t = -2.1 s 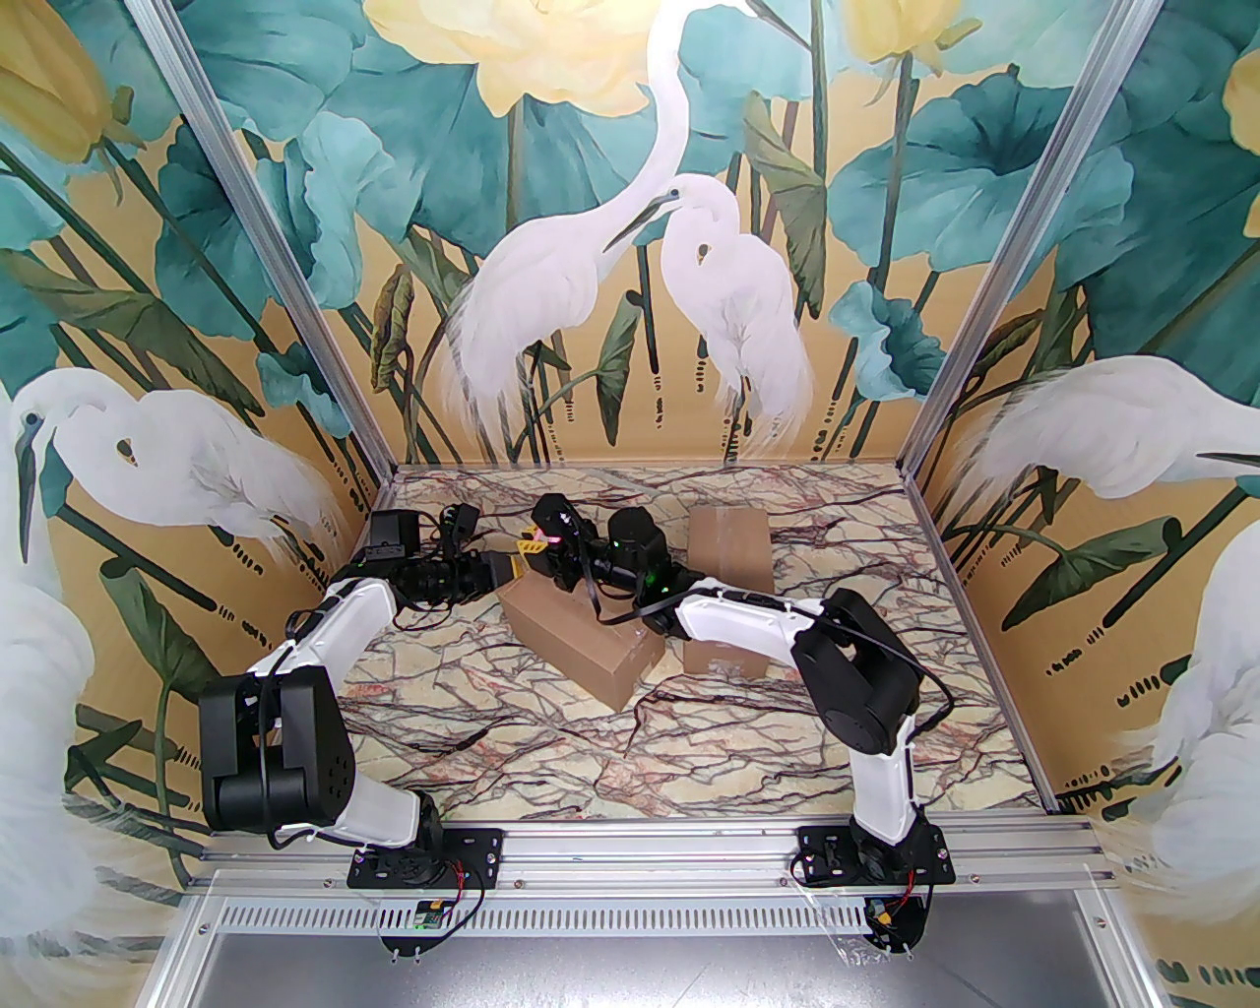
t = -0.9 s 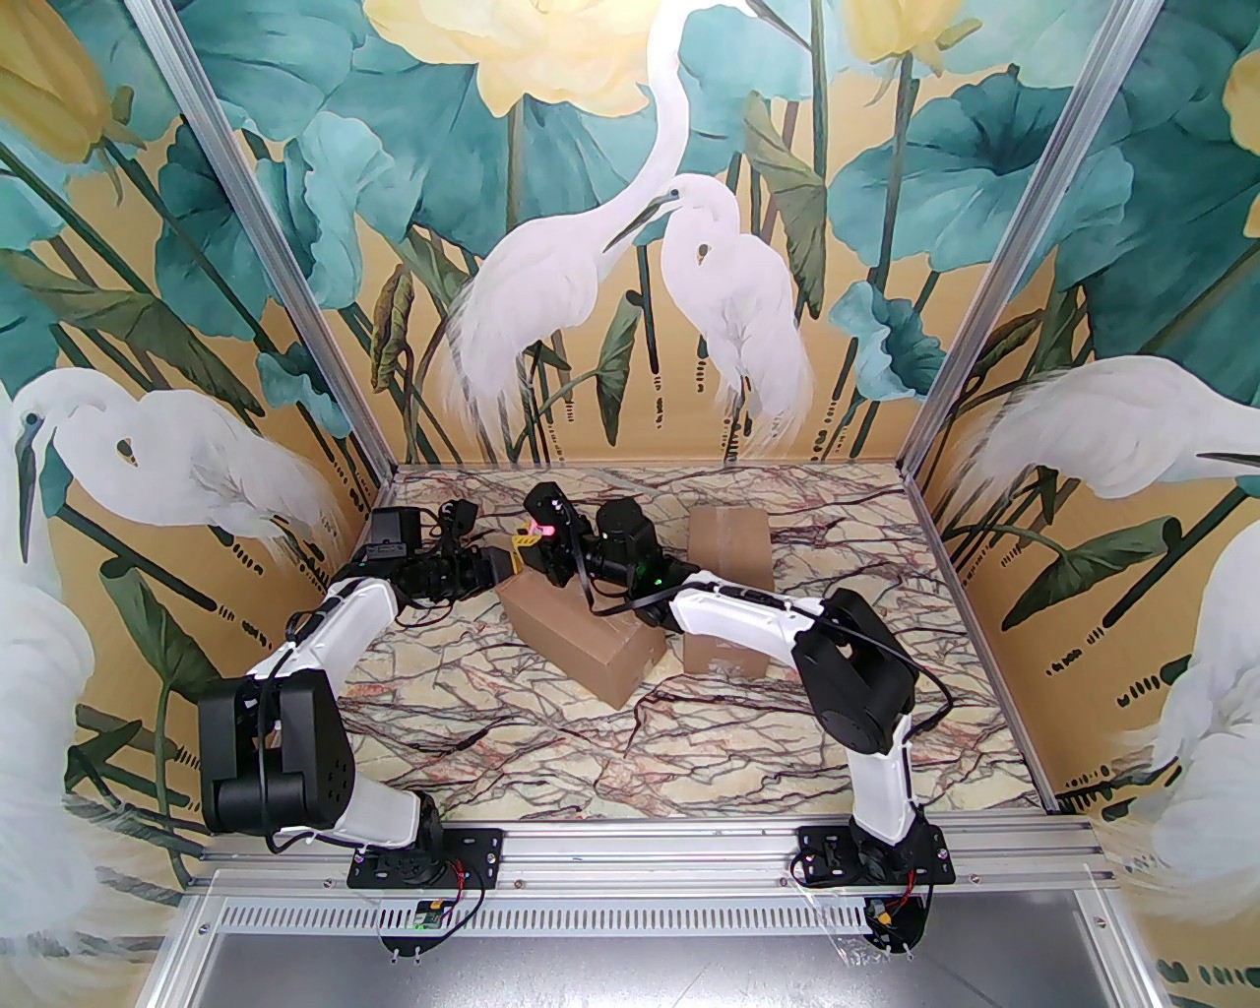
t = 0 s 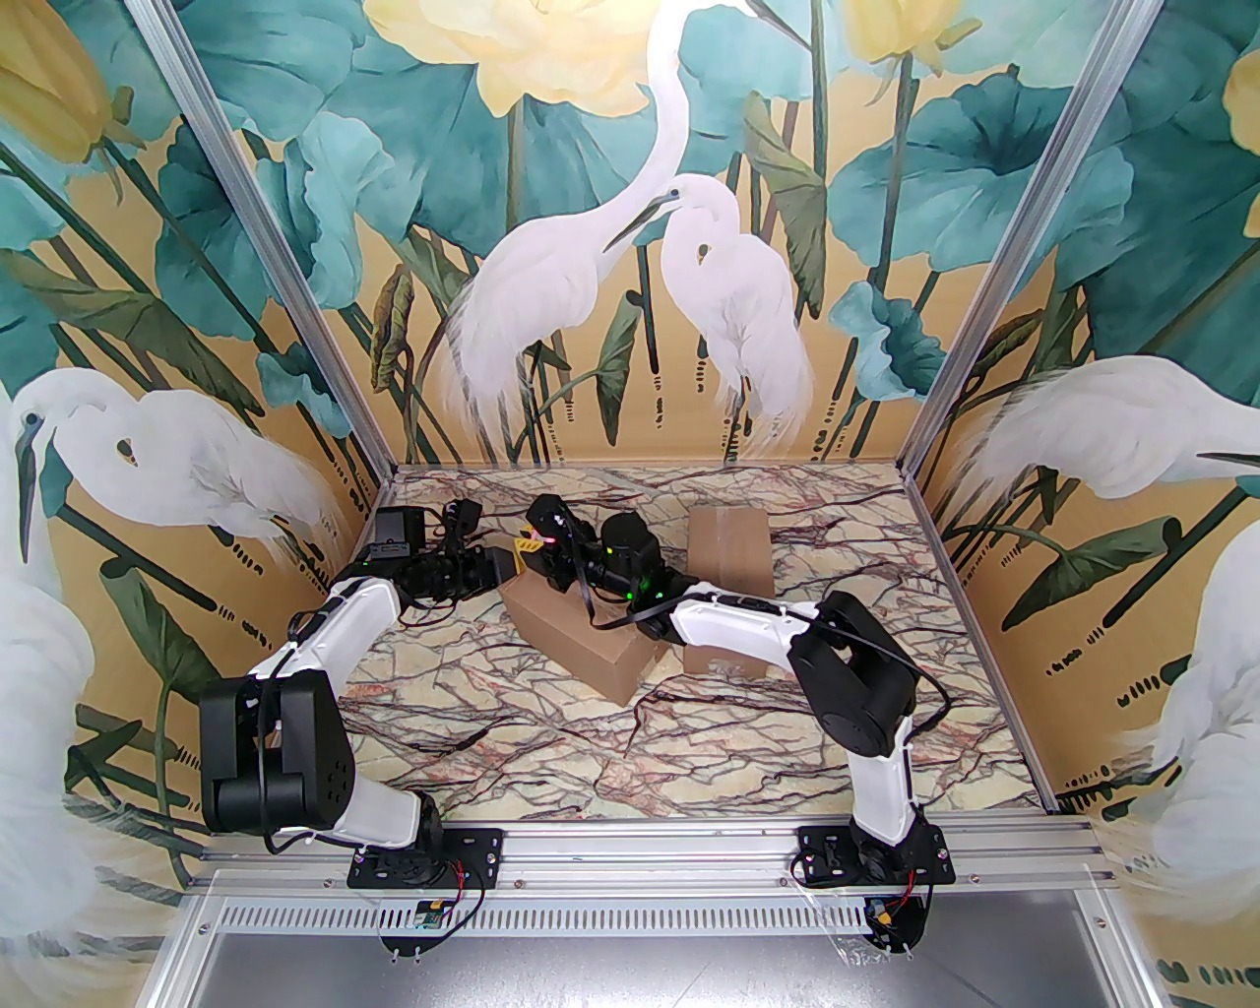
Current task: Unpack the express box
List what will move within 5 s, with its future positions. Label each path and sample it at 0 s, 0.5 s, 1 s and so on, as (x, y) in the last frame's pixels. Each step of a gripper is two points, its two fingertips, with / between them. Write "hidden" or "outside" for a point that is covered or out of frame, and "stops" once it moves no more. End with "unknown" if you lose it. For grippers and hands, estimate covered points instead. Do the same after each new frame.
pink utility knife: (539, 543) (539, 547) (545, 556) (551, 564) (559, 571) (561, 567) (545, 550) (535, 541) (538, 539) (545, 539) (555, 543)
right gripper: (516, 547)/(522, 535) (516, 551)/(522, 539) (523, 559)/(529, 548) (531, 568)/(536, 556) (539, 574)/(545, 563) (540, 572)/(546, 560) (522, 557)/(528, 545) (512, 549)/(518, 537) (513, 548)/(519, 536) (521, 549)/(527, 537) (532, 553)/(538, 541)

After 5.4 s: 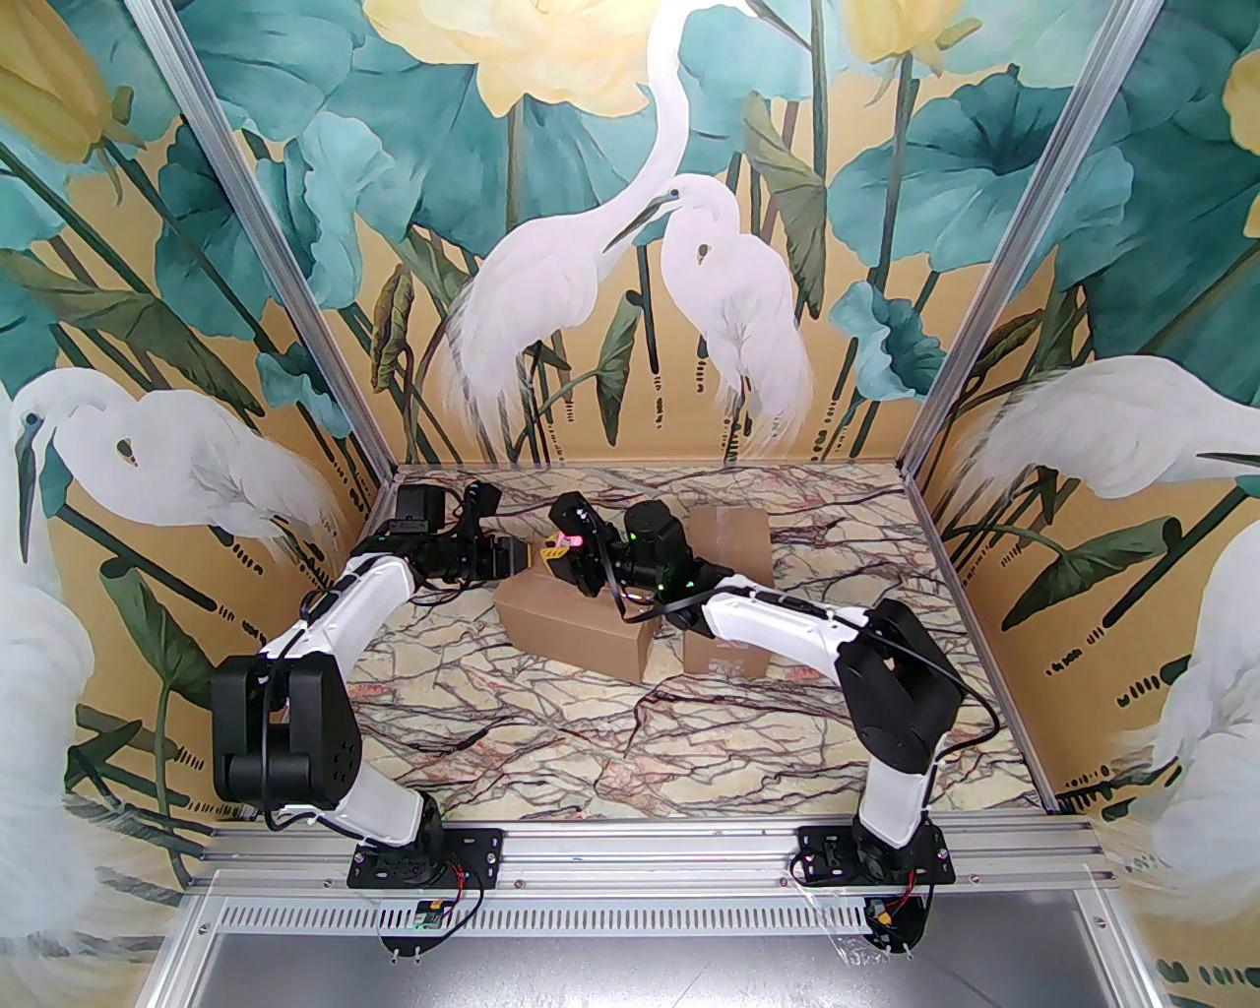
taped brown cardboard box: (579, 608) (579, 608) (579, 608) (579, 608) (583, 610) (583, 610) (584, 608) (579, 600) (568, 586) (556, 582) (546, 584)
pink utility knife: (563, 545) (575, 549) (595, 557) (614, 561) (632, 569) (652, 577) (669, 582) (688, 581) (690, 569) (652, 562) (625, 573)
left gripper: (539, 563)/(538, 545) (538, 563)/(535, 545) (538, 563)/(535, 545) (538, 563)/(535, 545) (541, 565)/(539, 547) (541, 565)/(539, 547) (540, 565)/(538, 547) (532, 563)/(530, 546) (512, 562)/(510, 547) (496, 565)/(494, 549) (511, 551)/(509, 537)
right gripper: (541, 555)/(547, 543) (555, 559)/(561, 547) (573, 565)/(579, 553) (593, 569)/(598, 557) (610, 577)/(616, 565) (628, 585)/(634, 573) (648, 588)/(652, 577) (667, 587)/(672, 575) (670, 577)/(676, 565) (635, 574)/(642, 563) (608, 586)/(617, 578)

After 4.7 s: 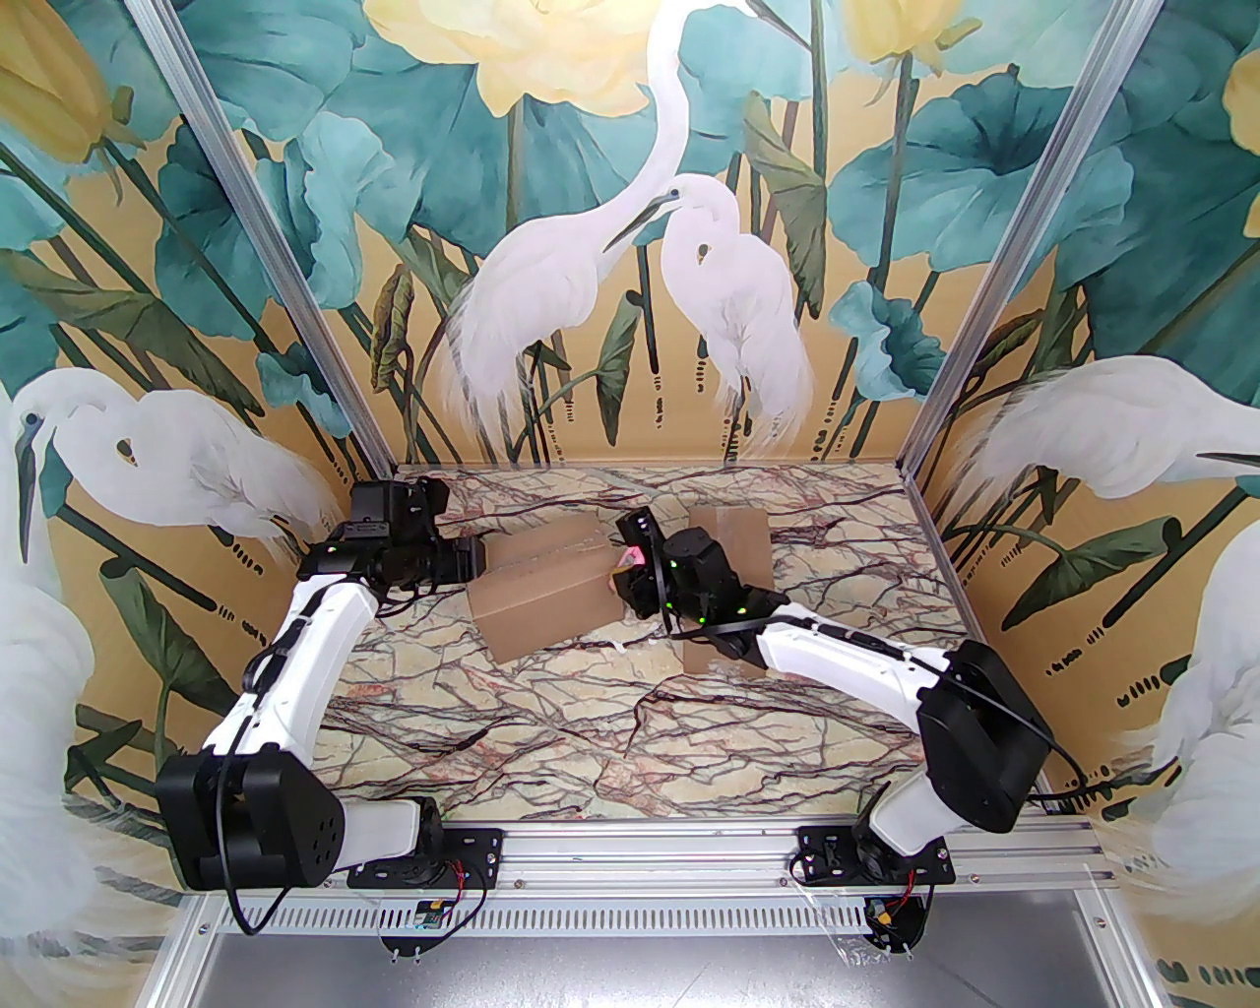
taped brown cardboard box: (549, 585) (543, 583) (543, 583) (543, 583) (535, 587) (510, 608) stops
taped brown cardboard box: (728, 591) (730, 591) (746, 587) (758, 581) stops
pink utility knife: (630, 563) (622, 579) (667, 585) (661, 557) (622, 559) (596, 608) (629, 563) (642, 551) (639, 559) stops
left gripper: (492, 563)/(490, 547) (524, 543)/(522, 530) (563, 553)/(561, 539) (539, 557)/(538, 541) (510, 553)/(506, 537) (514, 563)/(512, 549) (532, 628)/(510, 565) (542, 654)/(519, 571) (545, 655)/(529, 572) stops
right gripper: (614, 577)/(622, 567) (604, 593)/(614, 585) (654, 597)/(664, 589) (650, 569)/(659, 561) (608, 567)/(618, 559) (583, 620)/(591, 608) (608, 574)/(616, 562) (617, 560)/(626, 548) (615, 567)/(625, 555) stops

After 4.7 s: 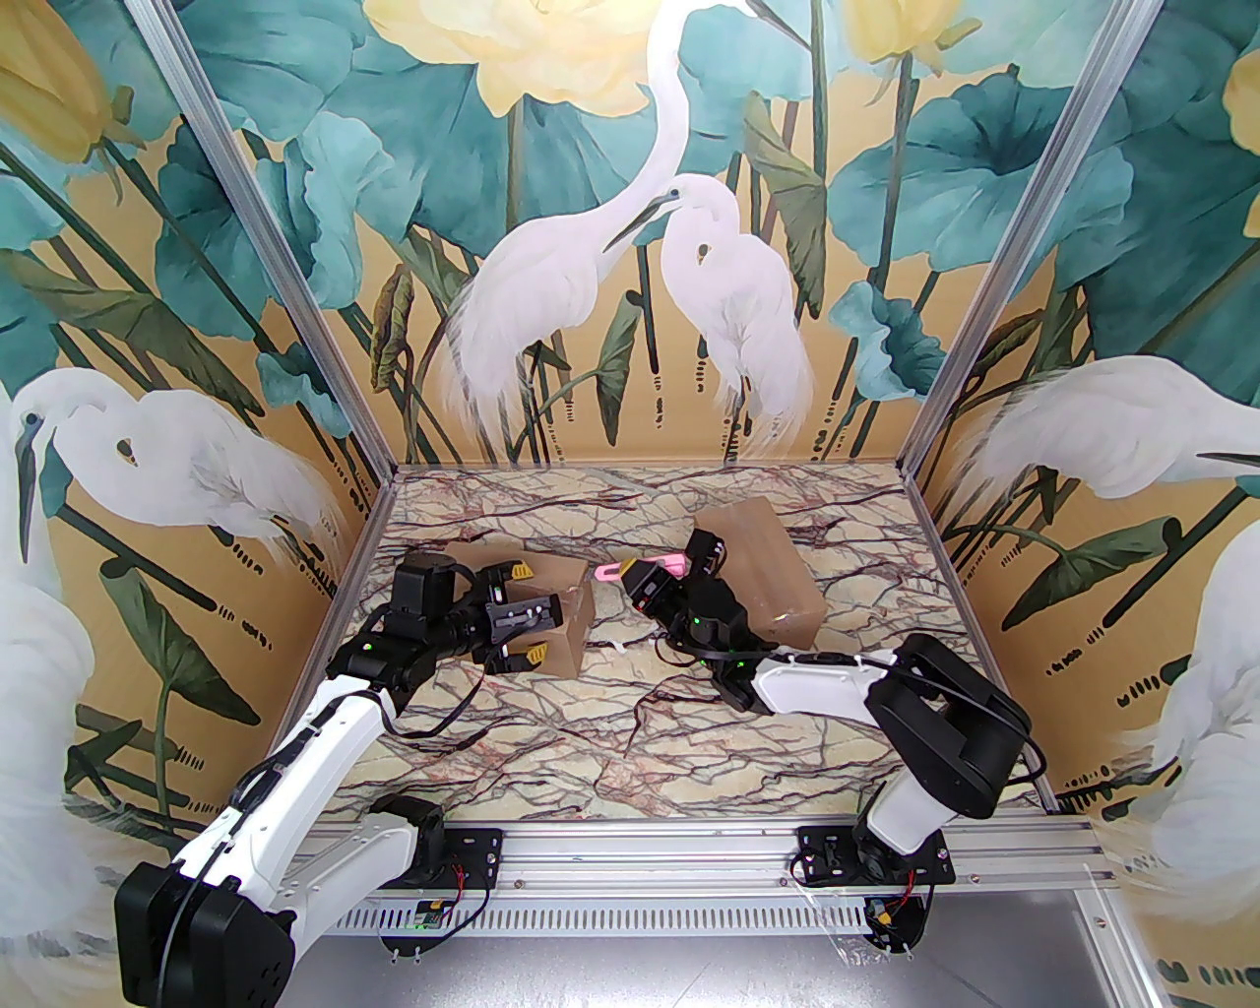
left gripper: (547, 652)/(532, 569) (548, 650)/(534, 571) (550, 644)/(536, 565) (553, 640)/(538, 562) (557, 637)/(541, 560) (560, 633)/(543, 558) (569, 626)/(547, 552) (576, 619)/(550, 548) (574, 637)/(559, 561) (578, 640)/(564, 563) (588, 635)/(570, 561)

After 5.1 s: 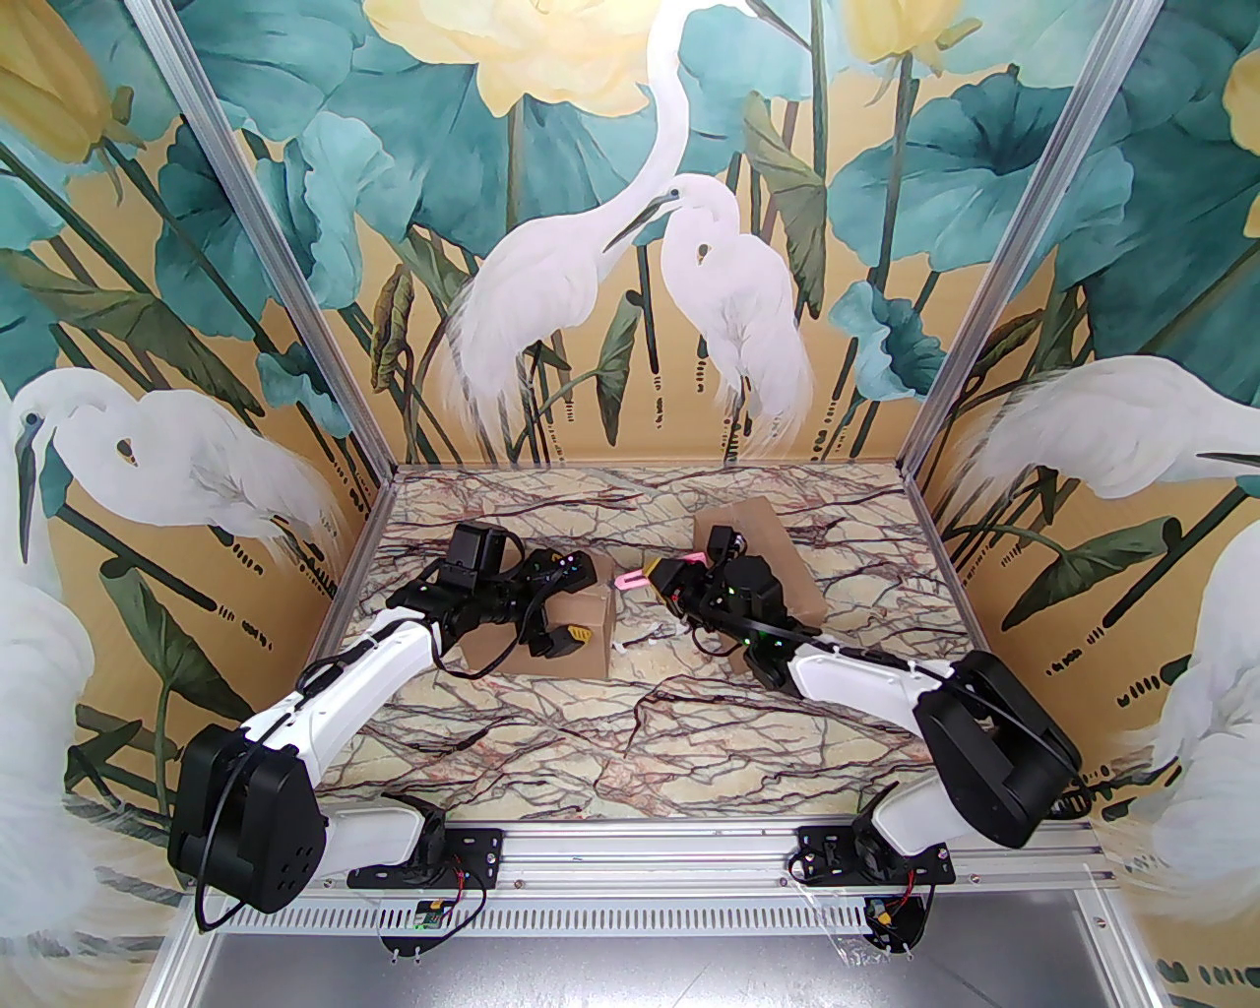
pink utility knife: (659, 571) (663, 573) (666, 574) (679, 579) (689, 600) (683, 586) (672, 565) (661, 545) stops
right gripper: (644, 575)/(652, 563) (647, 576)/(655, 565) (650, 578)/(658, 566) (662, 583)/(670, 571) (673, 604)/(681, 592) (666, 591)/(674, 579) (655, 571)/(663, 559) (644, 551)/(652, 539) stops

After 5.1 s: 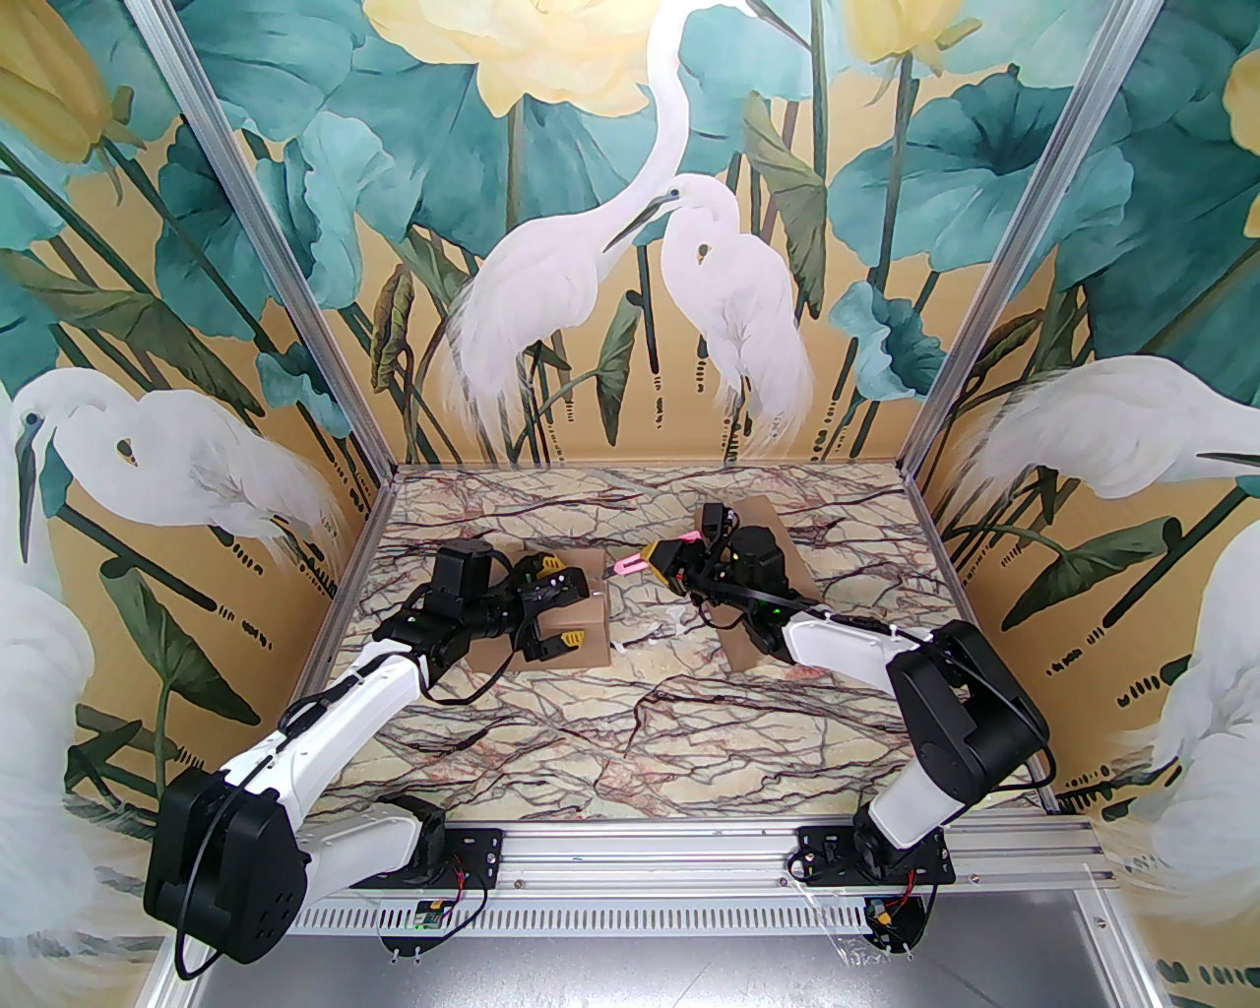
taped brown cardboard box: (532, 606) (530, 610) (530, 608) (529, 606) (528, 606) (538, 596) (545, 585) (557, 600) stops
pink utility knife: (656, 553) (652, 561) (670, 566) (668, 578) (636, 602) (613, 595) (608, 561) (587, 535) (565, 516) (695, 459) (693, 551)
left gripper: (583, 638)/(565, 563) (587, 640)/(569, 565) (589, 634)/(568, 561) (590, 611)/(572, 554) (587, 565)/(584, 542) (556, 545)/(555, 530) (538, 555)/(535, 541) (557, 595)/(555, 579) (571, 618)/(569, 600) (569, 644)/(539, 577) (573, 656)/(559, 575)
right gripper: (640, 557)/(648, 545) (636, 563)/(644, 551) (653, 569)/(661, 557) (650, 585)/(657, 573) (617, 616)/(621, 602) (598, 609)/(602, 595) (596, 575)/(601, 561) (583, 555)/(581, 541) (557, 541)/(559, 528) (673, 480)/(679, 467) (671, 563)/(679, 551)

